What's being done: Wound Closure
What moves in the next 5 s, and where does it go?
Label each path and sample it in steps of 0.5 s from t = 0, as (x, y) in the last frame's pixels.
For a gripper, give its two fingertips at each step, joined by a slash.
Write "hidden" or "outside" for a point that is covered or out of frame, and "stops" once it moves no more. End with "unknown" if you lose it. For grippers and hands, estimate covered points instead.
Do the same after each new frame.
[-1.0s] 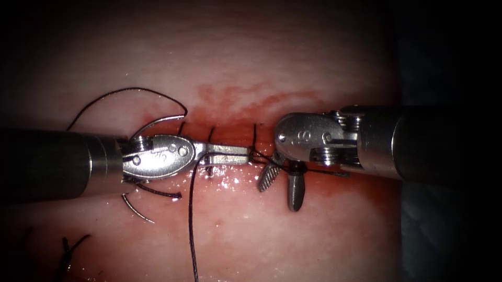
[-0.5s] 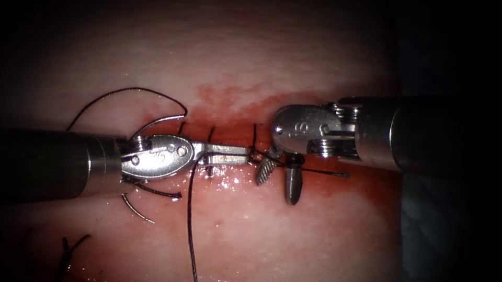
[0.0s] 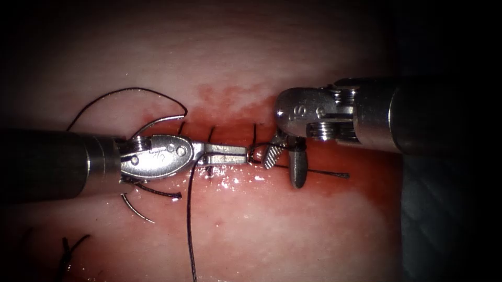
black suture thread: (192, 170) (195, 170) (204, 171) (205, 172) (201, 173) (200, 179) (204, 188) (208, 194) stops
left gripper: (248, 150)/(247, 160) (252, 149)/(251, 159) (259, 150)/(258, 160) (259, 152)/(258, 162) (254, 154)/(253, 165) (252, 163)/(251, 173) (254, 186)/(253, 196) (256, 220)/(256, 230) (256, 243)/(256, 252) outside outside
right gripper: (267, 168)/(299, 187) (281, 161)/(304, 184) (299, 179)/(317, 204) (308, 176)/(321, 196) (307, 164)/(312, 175) (289, 156)/(292, 162) (268, 147)/(271, 152) (257, 125)/(260, 128) (257, 111)/(260, 114) (258, 108)/(261, 111) (258, 105)/(262, 108)

